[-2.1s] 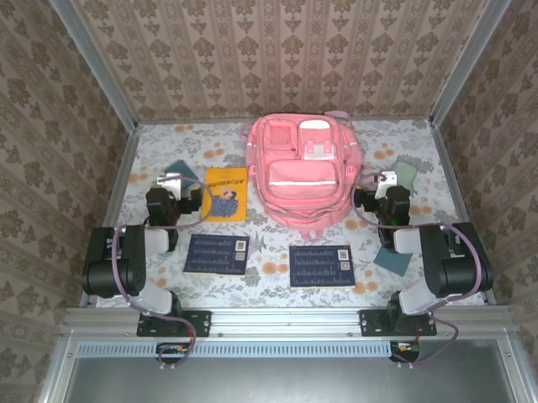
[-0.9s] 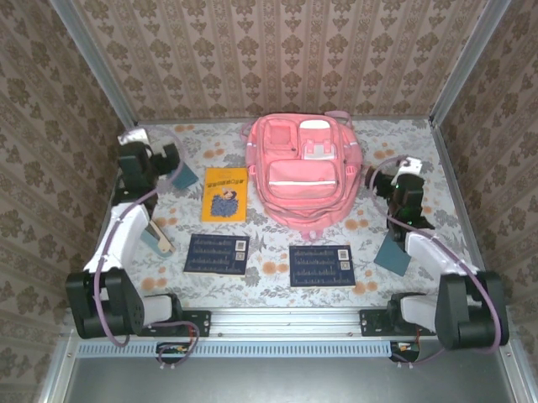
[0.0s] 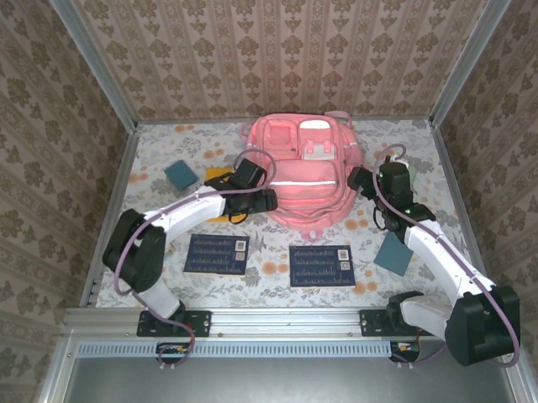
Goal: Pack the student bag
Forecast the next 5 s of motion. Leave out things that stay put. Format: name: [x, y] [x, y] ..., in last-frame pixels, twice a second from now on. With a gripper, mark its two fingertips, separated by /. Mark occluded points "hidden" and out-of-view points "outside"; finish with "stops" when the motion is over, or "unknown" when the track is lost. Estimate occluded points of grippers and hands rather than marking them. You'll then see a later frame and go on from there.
pink backpack: [303, 172] [303, 172] [295, 171] [287, 169] [282, 168] [280, 165] [279, 161] [278, 160] [277, 159] stops
yellow picture book: [224, 195] [224, 195] [216, 194] [208, 193] [203, 192] stops
small teal wallet: [181, 175] [181, 175] [174, 174] [168, 174] [164, 174] stops
robot's left gripper: [246, 207]/[270, 203] [268, 207]/[275, 205] [226, 189]/[232, 187] [239, 205]/[255, 198] [248, 214]/[258, 208] [239, 199]/[239, 199] [235, 184]/[235, 184] [234, 181]/[234, 181] [235, 180]/[235, 180] [236, 175]/[236, 175] [236, 169]/[237, 169]
robot's right gripper: [357, 173]/[384, 185] [343, 177]/[371, 186] [324, 180]/[352, 184] [318, 183]/[346, 184] [317, 188]/[341, 186] [317, 193]/[334, 190] [315, 197]/[324, 196] [318, 193]/[326, 192] [316, 191]/[324, 191] [317, 195]/[326, 196] [311, 190]/[321, 191]

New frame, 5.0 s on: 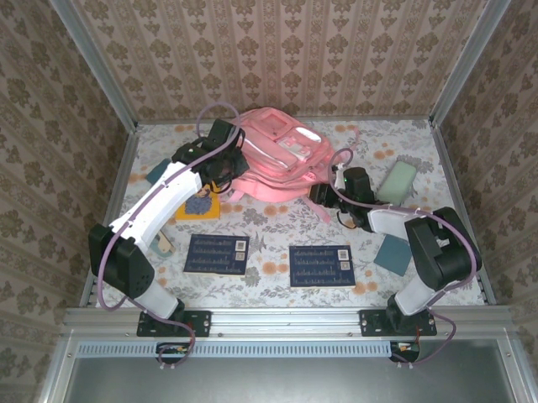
robot's left gripper: [236, 169]/[237, 169] [237, 168]/[237, 168] [232, 173]/[232, 173] [222, 185]/[222, 184] [215, 182]/[215, 182] [216, 178]/[216, 178] [218, 160]/[225, 159] [224, 182]/[243, 181] [269, 201]/[281, 204] [275, 206]/[284, 209] [277, 207]/[285, 210]
robot's right gripper: [311, 190]/[321, 191] [315, 192]/[323, 193] [320, 191]/[327, 192] [321, 193]/[329, 194] [314, 169]/[327, 176] [321, 181]/[322, 181] [321, 183]/[322, 184] [315, 186]/[316, 187] stops

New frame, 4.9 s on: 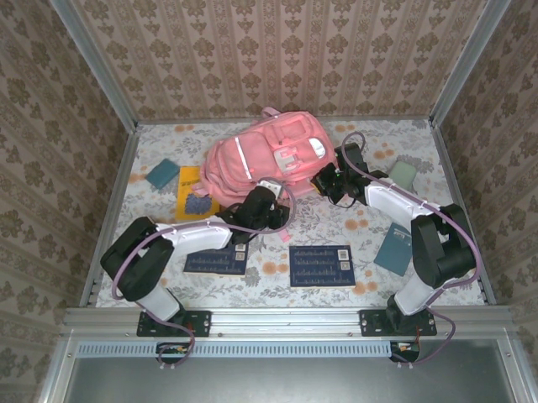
robot's left gripper: [276, 207]/[285, 210] [280, 206]/[280, 206] [265, 203]/[266, 203] [271, 207]/[278, 208] [272, 205]/[281, 207] [279, 199]/[279, 199] [264, 196]/[264, 196] [259, 197]/[267, 198] [272, 200]/[284, 201] [273, 198]/[285, 198] [271, 199]/[285, 195]
robot's right gripper: [312, 184]/[312, 185] [311, 184]/[312, 185] [313, 184]/[314, 185] [311, 182]/[312, 183] [306, 177]/[307, 178] [306, 177]/[307, 178] [309, 179]/[309, 180] [309, 179]/[310, 180] [309, 176]/[309, 177] [308, 174]/[308, 175] [300, 169]/[300, 170]

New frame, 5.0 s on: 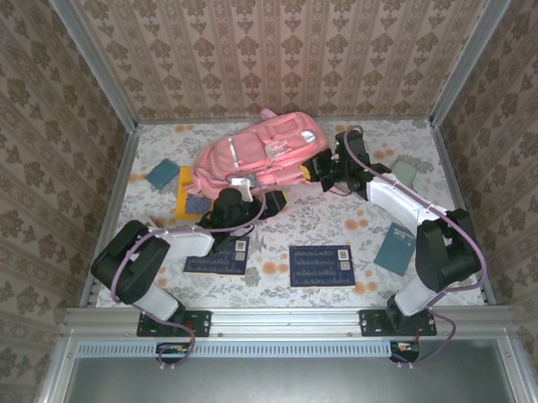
pink backpack: [259, 154] [259, 154] [259, 154] [259, 154] [259, 154] [268, 160] [276, 165] [284, 170] [286, 171] [288, 171] [293, 167]
robot's left gripper: [271, 199]/[285, 195] [268, 192]/[279, 188] [271, 189]/[277, 187] [272, 189]/[276, 188] [268, 190]/[268, 190] [239, 197]/[239, 197] [244, 201]/[244, 201] [289, 218]/[289, 218] [298, 217]/[298, 217] [296, 219]/[296, 219] [263, 211]/[263, 211]
robot's right gripper: [300, 169]/[300, 170] [300, 169]/[300, 170] [300, 168]/[300, 169] [300, 168]/[300, 169] [300, 169]/[300, 170] [306, 178]/[306, 179] [320, 174]/[324, 182] [329, 178]/[338, 189] [316, 199]/[324, 208] [312, 204]/[313, 204] [327, 197]/[327, 197]

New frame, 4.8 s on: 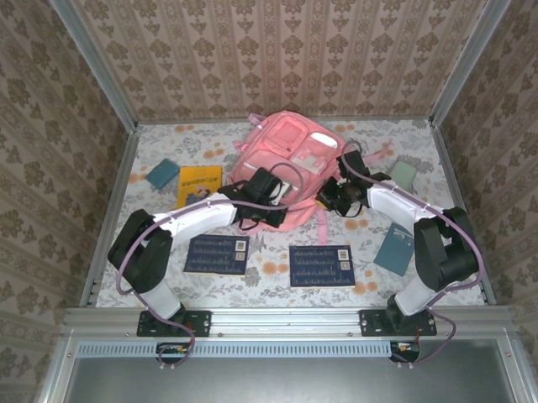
pink backpack: [288, 169] [300, 165] [303, 175] [304, 174] [304, 173] [304, 173] [305, 172] [305, 166] [305, 163] [307, 165] [308, 167]
robot's left gripper: [282, 216]/[282, 216] [258, 206]/[258, 206] [283, 219]/[283, 219] [287, 222]/[287, 222] [286, 222]/[286, 222] [288, 221]/[288, 221] [287, 221]/[287, 221] [264, 206]/[264, 206] [261, 194]/[261, 194] [285, 211]/[286, 212] [280, 212]/[285, 215]
robot's right gripper: [319, 201]/[319, 202] [331, 185]/[337, 190] [312, 198]/[321, 205] [308, 200]/[316, 209] [310, 199]/[316, 208] [310, 212]/[319, 222] [304, 224]/[305, 224] [323, 213]/[324, 213] [338, 195]/[344, 201] [314, 208]/[323, 217] [310, 214]/[319, 224]

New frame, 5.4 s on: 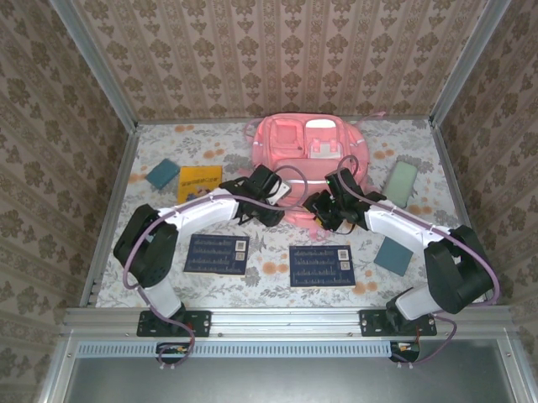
robot's left gripper: [268, 209]/[277, 217] [269, 213]/[277, 221] [272, 208]/[277, 213] [275, 212]/[275, 212] [276, 218]/[276, 218] [272, 202]/[272, 202] [251, 185]/[251, 185] [291, 213]/[291, 213] [293, 215]/[293, 215] [293, 219]/[293, 219] [296, 222]/[297, 222]
robot's right gripper: [305, 208]/[314, 218] [305, 208]/[314, 218] [305, 207]/[314, 218] [304, 208]/[312, 218] [303, 214]/[305, 217] [314, 206]/[315, 207] [337, 205]/[338, 206] [325, 197]/[332, 207] [310, 198]/[316, 209] stops

